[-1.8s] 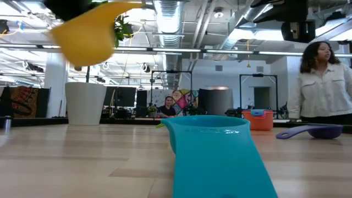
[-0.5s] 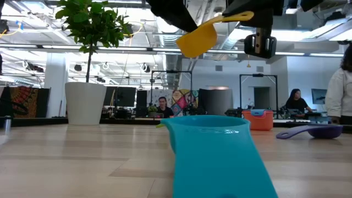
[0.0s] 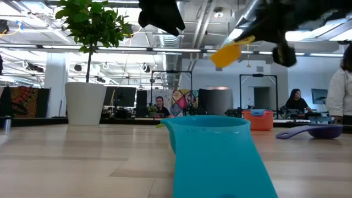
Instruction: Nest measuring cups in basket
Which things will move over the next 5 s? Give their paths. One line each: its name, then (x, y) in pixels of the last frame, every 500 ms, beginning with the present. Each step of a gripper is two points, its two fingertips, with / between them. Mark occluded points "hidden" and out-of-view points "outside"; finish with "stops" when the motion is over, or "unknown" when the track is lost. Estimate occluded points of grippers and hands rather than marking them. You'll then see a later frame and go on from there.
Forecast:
yellow measuring cup: (229, 53) (258, 82) (256, 93) (255, 100) (254, 105) (255, 107) (256, 110) stops
robot's left gripper: (181, 34)/(185, 29) (184, 48)/(189, 43) (194, 60)/(197, 55) (195, 70)/(197, 66) (195, 70)/(197, 66) (195, 70)/(196, 67) (191, 73)/(193, 70) (188, 76)/(189, 72) (197, 69)/(197, 62) (217, 76)/(221, 70) (211, 113)/(213, 112)
robot's right gripper: (236, 42)/(236, 42) (258, 73)/(258, 73) (255, 85)/(255, 85) (255, 97)/(255, 97) (250, 95)/(254, 100) (249, 92)/(255, 101) (256, 102)/(262, 110) (248, 84)/(250, 89) (241, 49)/(242, 50) (267, 9)/(268, 11) outside

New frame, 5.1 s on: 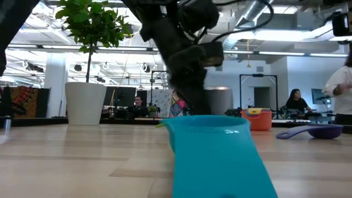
green measuring cup: (197, 125) (201, 123) (211, 106) (233, 48) (231, 46) (230, 45) (230, 44) (231, 43) (234, 43) (244, 49) (258, 65)
robot's left gripper: (209, 119)/(210, 117) (205, 123)/(205, 123) (210, 104)/(211, 103) (228, 50)/(228, 49) (226, 45)/(226, 45) (226, 44)/(226, 44) (226, 44)/(226, 44) (228, 42)/(228, 42) (228, 43)/(229, 41) (227, 42)/(230, 33) (209, 26)/(211, 20)
robot's right gripper: outside outside (273, 30)/(274, 31) (246, 42)/(251, 50) (227, 41)/(232, 49) (223, 45)/(226, 49) (224, 47)/(225, 48) (222, 44)/(226, 49) (224, 44)/(224, 44) (247, 49)/(247, 49) (267, 69)/(267, 69)

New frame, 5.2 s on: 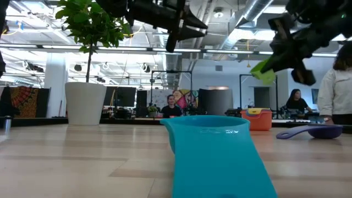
green measuring cup: (263, 72) (256, 85) (255, 98) (255, 103) (255, 104) (256, 103) (255, 103) (255, 103) (252, 106) (250, 110) (250, 110)
robot's left gripper: (205, 34)/(208, 28) (206, 38)/(209, 32) (206, 38)/(209, 33) (206, 40)/(208, 35) (201, 54)/(204, 50) (213, 99)/(217, 96) (226, 98)/(230, 96) (224, 100)/(227, 98) (231, 110)/(233, 109) (228, 107)/(231, 106) (226, 110)/(230, 110)
robot's right gripper: (262, 72)/(262, 72) (250, 81)/(250, 82) (248, 95)/(248, 96) (246, 95)/(249, 101) (248, 75)/(251, 81) (260, 84)/(260, 85) (269, 99)/(270, 100) (270, 108)/(271, 109) (267, 105)/(267, 106) (265, 103)/(265, 103) (270, 107)/(271, 107)

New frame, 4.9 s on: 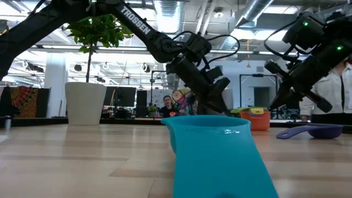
teal measuring cup: (217, 154) (217, 154) (217, 154) (217, 154) (217, 154) (217, 154) (217, 154) (217, 154) (217, 154) (209, 154) (224, 150)
robot's left gripper: (223, 111)/(227, 111) (235, 108)/(238, 107) (245, 100)/(248, 99) (226, 114)/(229, 114) (239, 109)/(242, 108) (237, 102)/(240, 100) (233, 78)/(233, 78) (231, 72)/(233, 70) (203, 100)/(207, 97) (187, 120)/(205, 112) (185, 144)/(187, 144)
robot's right gripper: (270, 107)/(271, 107) (269, 115)/(269, 116) (259, 115)/(260, 115) (258, 114)/(259, 115) (258, 114)/(258, 114) (257, 109)/(257, 109) (260, 88)/(260, 89) (276, 72)/(277, 73) (289, 58)/(290, 63) (291, 58)/(292, 63) (307, 58)/(308, 63)

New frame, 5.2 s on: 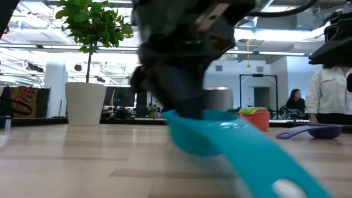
teal measuring cup: (238, 147) (257, 82) (255, 58) (242, 61) (243, 76) (253, 91) (259, 97) (259, 99) (259, 99) (252, 92) (252, 93)
robot's left gripper: (195, 135)/(198, 135) (251, 69)/(253, 68) (243, 63)/(244, 62) (235, 67)/(236, 66) (227, 70)/(231, 66) (216, 73)/(220, 70) (216, 73)/(219, 70) (216, 73)/(219, 70) (218, 71)/(221, 68) stops
robot's right gripper: (311, 57)/(312, 62) (305, 27)/(305, 34) (279, 31)/(280, 53) (245, 61)/(247, 66) (239, 75)/(239, 75) (247, 82)/(247, 82) (252, 92)/(252, 92) (251, 93)/(251, 94) (250, 93)/(250, 93) (243, 84)/(243, 85) (234, 86)/(234, 86)

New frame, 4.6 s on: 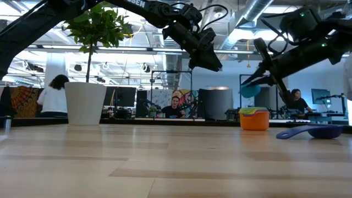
teal measuring cup: (250, 90) (252, 94) (254, 98) (255, 102) (254, 105) (254, 108) stops
robot's left gripper: (219, 69)/(222, 66) (219, 70)/(221, 67) (214, 75)/(217, 72) (220, 68)/(223, 65) (218, 71)/(221, 68) (217, 72)/(220, 68) (215, 74)/(219, 71) (220, 90)/(223, 88) (231, 100)/(234, 99) (235, 108)/(238, 106) (237, 118)/(239, 117)
robot's right gripper: (241, 85)/(241, 85) (234, 90)/(234, 91) (243, 99)/(243, 99) (246, 96)/(246, 97) (244, 93)/(249, 102) (243, 93)/(249, 103) (240, 83)/(244, 91) (246, 83)/(246, 83) (264, 110)/(264, 111) (260, 114)/(261, 114) (259, 113)/(259, 113)

